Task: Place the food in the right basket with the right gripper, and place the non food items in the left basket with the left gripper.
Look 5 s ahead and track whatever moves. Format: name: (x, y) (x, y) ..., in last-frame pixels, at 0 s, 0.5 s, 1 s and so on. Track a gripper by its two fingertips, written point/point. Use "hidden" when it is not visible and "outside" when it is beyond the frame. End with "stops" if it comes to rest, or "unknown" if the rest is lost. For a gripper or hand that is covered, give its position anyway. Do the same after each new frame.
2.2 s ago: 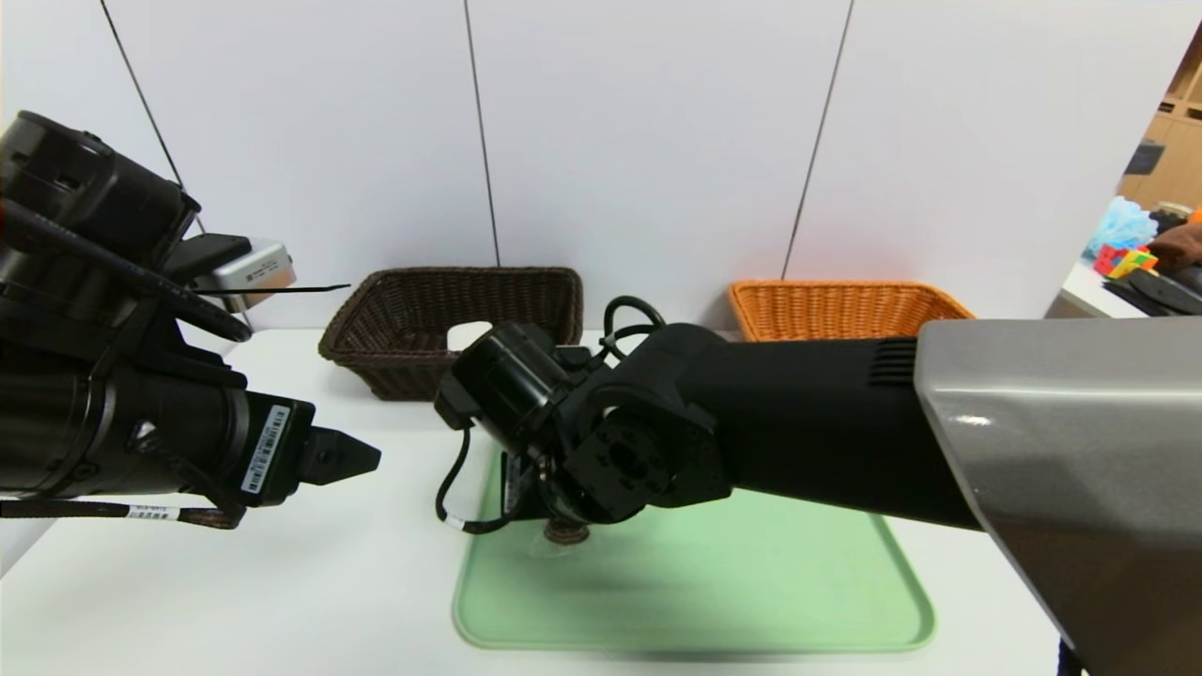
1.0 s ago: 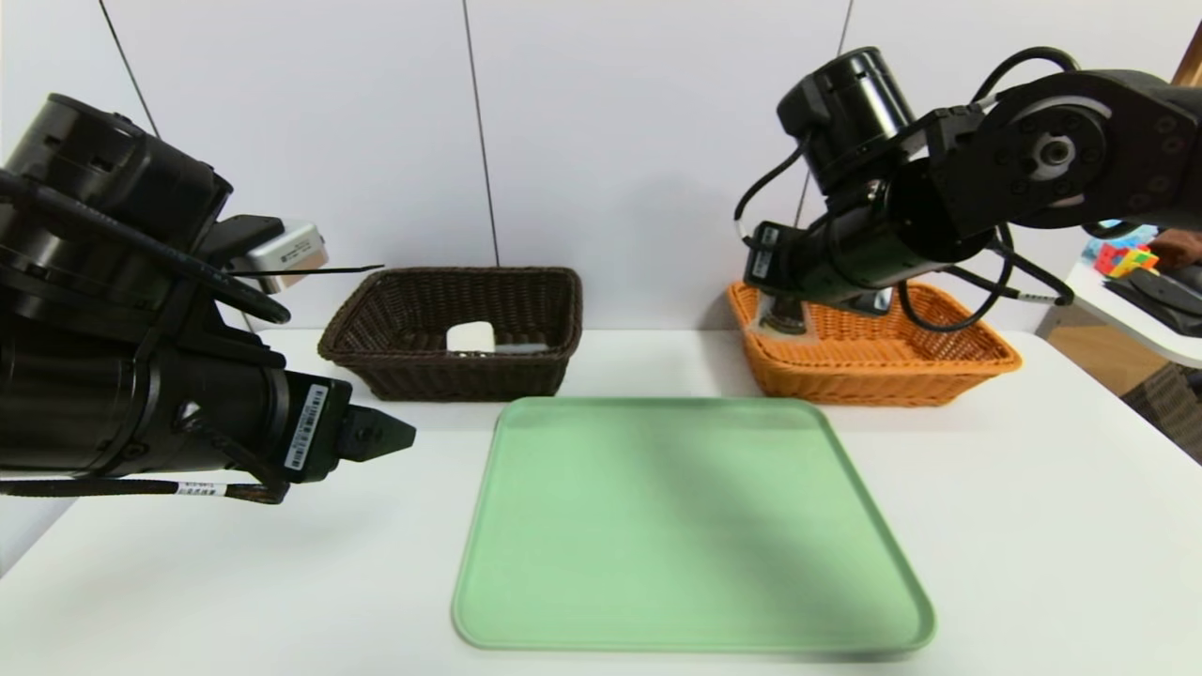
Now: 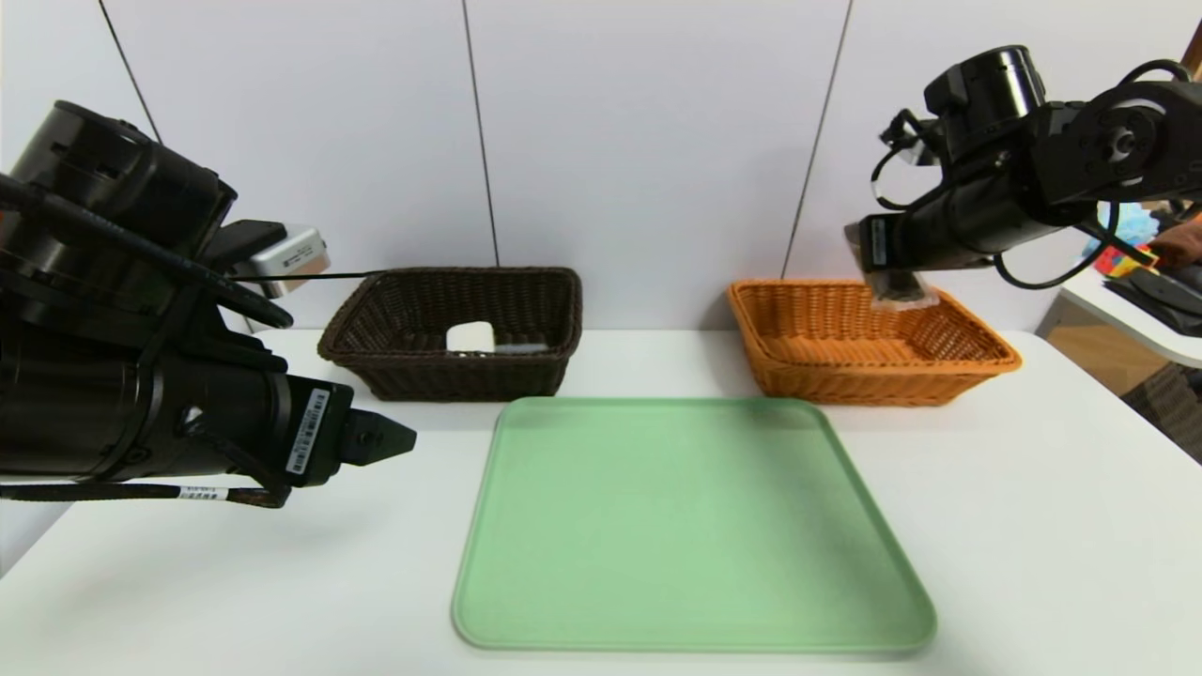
wrapped chocolate pack: (886, 265) (869, 282) (864, 303) (855, 309) (848, 318) (844, 336) stops
robot's left gripper: (297, 410)/(409, 433) (297, 411)/(408, 433) (297, 414)/(409, 436) (303, 419)/(413, 440) (305, 421)/(414, 442) (307, 421)/(416, 442) (308, 418)/(418, 439) (296, 399)/(408, 418) (254, 360)/(373, 374) (200, 334)/(333, 339) (130, 357)/(273, 365)
robot's right gripper: (876, 258)/(892, 258) (857, 276)/(869, 268) (866, 301)/(874, 290) (856, 308)/(862, 297) (849, 319)/(855, 309) (843, 329)/(855, 310) (835, 333)/(865, 293) (841, 293)/(893, 250) (897, 254)/(978, 222) (1007, 275)/(1134, 272) (1186, 359)/outside

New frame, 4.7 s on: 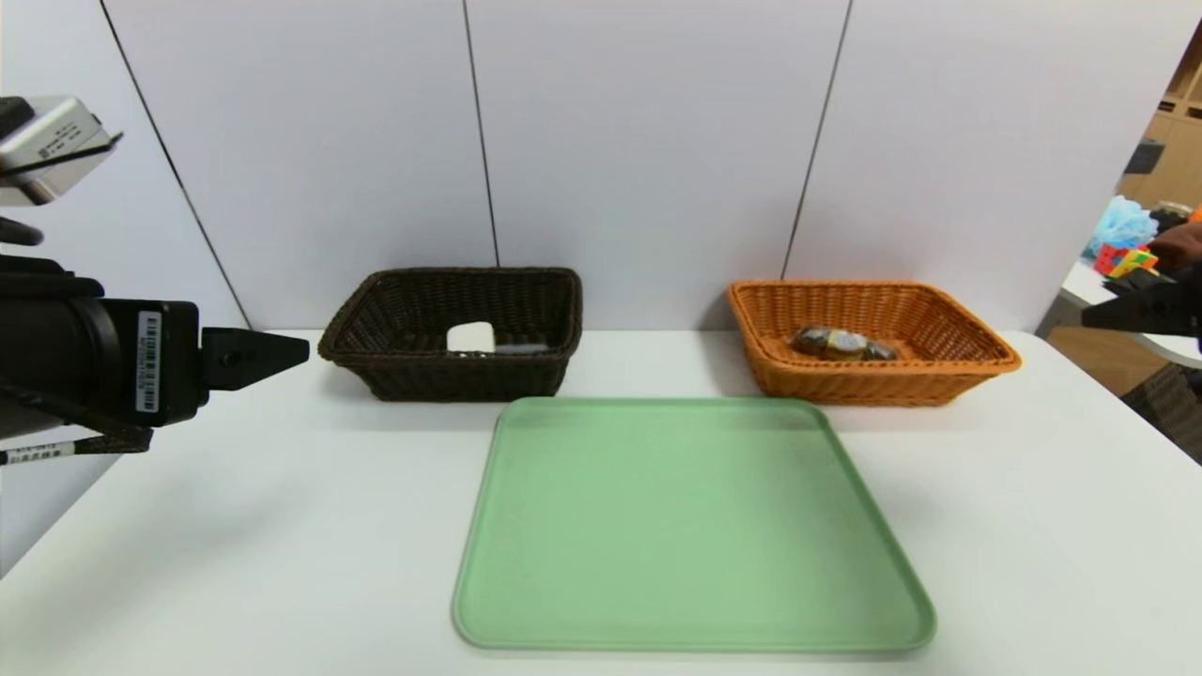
robot's left gripper: (167, 336)/(306, 342) (93, 386)/(238, 399) outside/(89, 489) outside outside outside outside outside outside outside outside
robot's right gripper: (1079, 305)/outside outside outside outside outside outside outside outside outside outside outside

